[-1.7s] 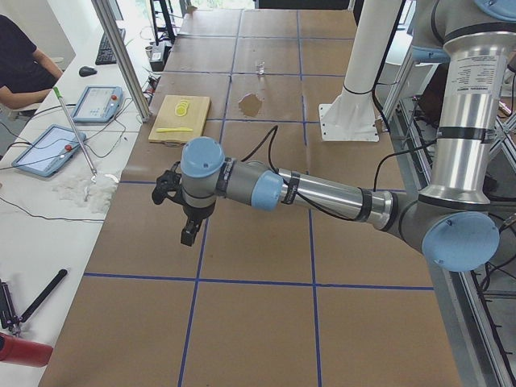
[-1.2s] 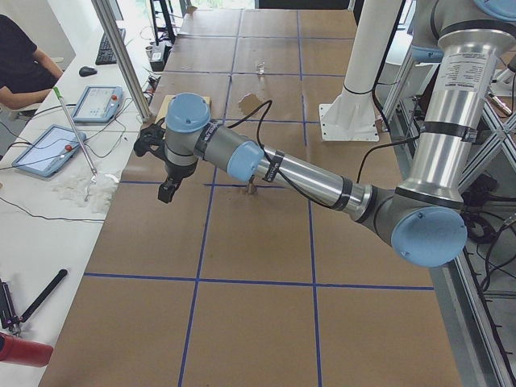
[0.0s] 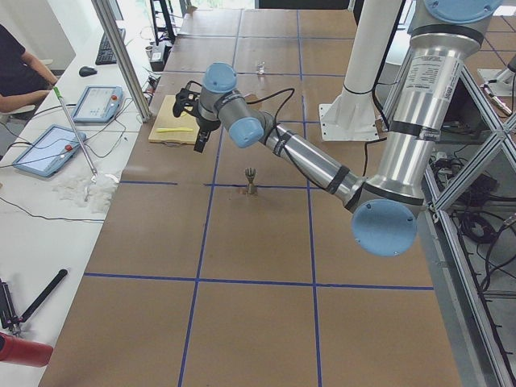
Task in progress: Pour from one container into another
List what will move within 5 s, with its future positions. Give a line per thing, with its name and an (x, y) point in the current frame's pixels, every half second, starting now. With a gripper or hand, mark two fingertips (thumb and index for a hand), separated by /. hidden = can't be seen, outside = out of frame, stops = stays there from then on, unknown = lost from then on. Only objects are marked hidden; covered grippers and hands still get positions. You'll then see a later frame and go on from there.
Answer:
hand on the left: outside outside outside outside outside outside (34, 113)/(33, 120) (27, 122)/(27, 129) (21, 132)/(22, 138) (15, 137)/(17, 143) (10, 133)/(13, 139)
robot's left gripper: (198, 151)/(207, 129) (241, 155)/(247, 134) (266, 158)/(266, 138) (286, 164)/(282, 146) (283, 179)/(277, 162) (273, 187)/(267, 170) (268, 187)/(263, 170) (261, 187)/(257, 172) (253, 186)/(249, 173) (249, 187)/(246, 177) (247, 187)/(245, 179)
robot's right gripper: (255, 3)/outside (254, 1)/outside (255, 1)/outside (257, 6)/(258, 1) (262, 13)/(262, 7) (264, 17)/(265, 12) (264, 23)/(266, 18) stops

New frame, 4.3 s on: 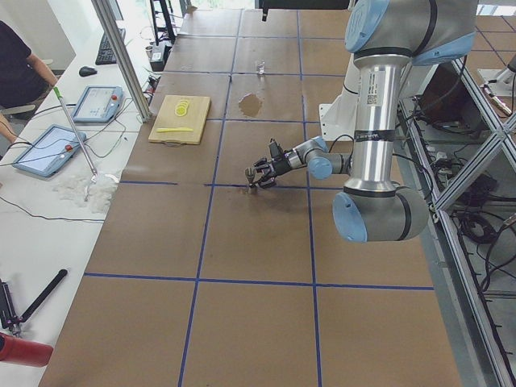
metal jigger: (251, 181) (251, 181) (250, 180) (249, 173) (246, 157) (244, 146) (244, 138) stops
blue teach pendant: (49, 150) (49, 150) (49, 150) (49, 150) (49, 150) (49, 150) (49, 150) (49, 150) (45, 147) (38, 141) (35, 139)
hand on the left: (16, 139)/(18, 144) (12, 134)/(14, 140) (20, 114)/(25, 120) (33, 88)/(40, 93) (38, 72)/(45, 76) (43, 69)/(48, 73) (46, 73)/(51, 78) (37, 113)/(40, 120) (27, 133)/(29, 141) (17, 130)/(20, 137) (14, 129)/(17, 135)
hand on the right: outside outside outside outside (52, 80)/(56, 85) (50, 76)/(55, 81) (49, 69)/(52, 75) (42, 88)/(46, 95) (45, 105)/(50, 112) (59, 116)/(66, 122) (61, 120)/(68, 127)
robot's left gripper: (250, 187)/(247, 176) (247, 187)/(245, 179) (247, 188)/(245, 180) (245, 181)/(244, 178) (242, 163)/(241, 159) (239, 151)/(239, 147) (239, 143)/(239, 139) stops
robot's right gripper: (265, 24)/(266, 19) (265, 24)/(267, 19) (265, 24)/(267, 19) (265, 24)/(266, 19) (265, 24)/(266, 19) (269, 31)/(269, 25) (271, 43)/(269, 36) (272, 49)/(270, 42) (272, 53)/(271, 45) (271, 59)/(271, 52) (269, 67)/(269, 59)

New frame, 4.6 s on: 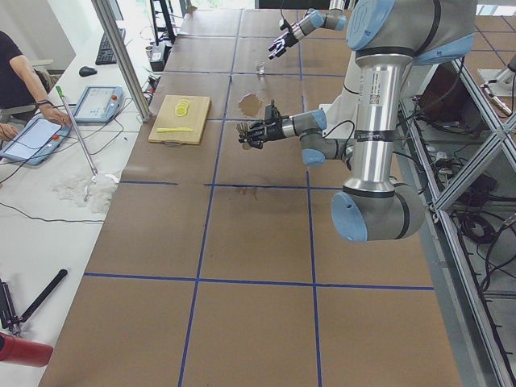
small clear glass cup: (260, 69) (260, 69) (260, 69) (260, 69) (260, 69) (260, 69) (260, 69) (260, 69) (259, 67) (257, 64) (254, 60)
blue teach pendant: (36, 139) (35, 139) (34, 139) (34, 140) (37, 140) (40, 141) (44, 142) (48, 144) stops
hand on the left: (14, 129)/(18, 135) (14, 129)/(17, 135) (13, 129)/(17, 135) (13, 129)/(16, 135) (17, 128)/(20, 134) (21, 127)/(23, 133) (25, 129)/(27, 135) (29, 131)/(30, 138) (31, 127)/(33, 134) (31, 116)/(33, 123) (31, 105)/(34, 111)
hand on the right: (63, 119)/(70, 125) (61, 121)/(67, 127) (58, 123)/(63, 130) (57, 125)/(61, 132) (62, 123)/(67, 130) (67, 121)/(74, 128) (66, 116)/(72, 123) (63, 110)/(69, 117) (56, 103)/(62, 110) (45, 96)/(49, 102) (33, 88)/(37, 94)
robot's right gripper: (270, 61)/(270, 54) (268, 68)/(268, 61) (267, 73)/(267, 65) (265, 74)/(265, 66) (264, 74)/(264, 65) (262, 73)/(262, 64) (259, 74)/(259, 65) (258, 75)/(259, 66) (257, 74)/(258, 66) (255, 72)/(256, 67) (252, 67)/(252, 62)

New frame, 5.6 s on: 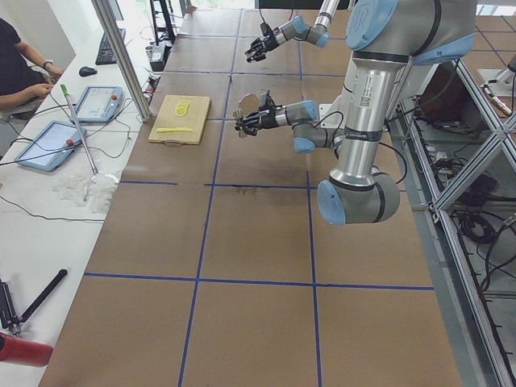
metal jigger: (240, 124) (246, 116) (252, 107) (257, 99) (256, 95) (254, 90) (253, 89) (252, 88) (252, 86) (253, 84) (253, 82)
small clear glass cup: (249, 56) (247, 60) (246, 64) (245, 67) (247, 65) (249, 63) (250, 62) (250, 61) (245, 57) (242, 54) (241, 52)
hand on the left: (48, 86)/(52, 90) (48, 86)/(53, 90) (48, 86)/(53, 89) (48, 88)/(52, 91) (41, 108)/(43, 113) (34, 128)/(34, 136) (38, 121)/(40, 127) (46, 107)/(50, 112) (58, 102)/(63, 107) (62, 100)/(67, 105) (61, 95)/(66, 101)
robot's left gripper: (236, 129)/(236, 126) (244, 115)/(246, 112) (252, 110)/(253, 107) (253, 104)/(255, 101) (253, 96)/(255, 94) (251, 94)/(253, 92) (247, 94)/(250, 92) (248, 93)/(250, 91) (249, 91)/(251, 89) (250, 88)/(253, 87) (250, 87)/(253, 85)
robot's right gripper: (248, 63)/(246, 57) (243, 70)/(241, 64) (242, 74)/(239, 68) (243, 75)/(240, 69) (245, 72)/(241, 65) (249, 69)/(244, 63) (249, 69)/(245, 62) (249, 69)/(244, 62) (244, 67)/(239, 59) (240, 63)/(235, 55) (240, 62)/(235, 53)

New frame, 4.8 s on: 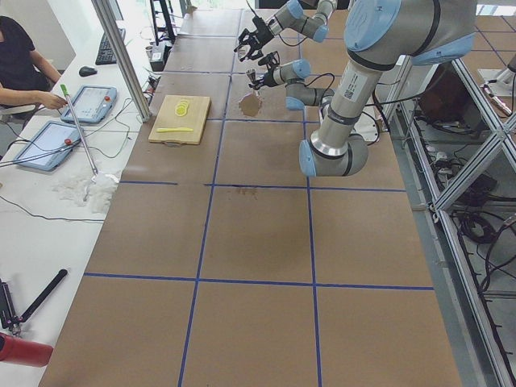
hand on the left: (61, 99)/(66, 104) (62, 90)/(67, 98) (61, 84)/(65, 93) (55, 87)/(59, 92) (49, 90)/(53, 92) (47, 91)/(51, 92) (47, 91)/(51, 92) (47, 91)/(51, 92) (47, 91)/(51, 92) (47, 90)/(52, 90) (49, 87)/(54, 85)

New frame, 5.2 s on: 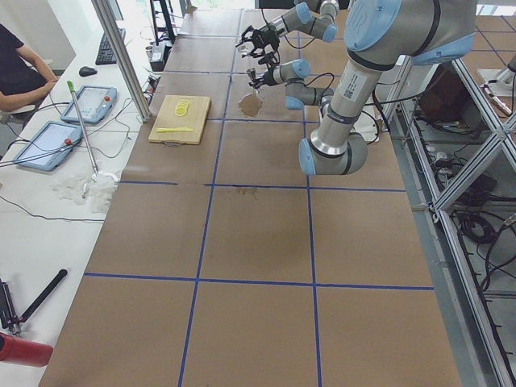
metal jigger: (253, 81) (253, 81) (253, 80) (252, 80) (248, 82) (244, 83) (238, 89) (229, 111) (225, 133) (226, 156) (227, 175)
hand on the right: outside outside outside (47, 82)/(54, 84) (31, 85)/(34, 88) (15, 89)/(15, 92) (5, 93)/(2, 97) (18, 96)/(14, 100) (28, 95)/(24, 100) (37, 90)/(32, 94) (44, 86)/(40, 90)
robot's left gripper: (251, 85)/(253, 83) (250, 85)/(253, 83) (250, 84)/(253, 82) (250, 84)/(252, 81) (249, 82)/(252, 80) (247, 83)/(250, 81) (233, 91)/(235, 89) (223, 113)/(224, 110) (220, 142)/(221, 139) (222, 167)/(222, 163) (223, 183)/(222, 178)
robot's right gripper: (241, 58)/(236, 49) (241, 58)/(236, 49) (241, 57)/(236, 48) (240, 55)/(235, 45) (238, 53)/(234, 43) (239, 51)/(236, 43) (239, 48)/(238, 41) (241, 49)/(240, 43) (246, 51)/(246, 46) stops

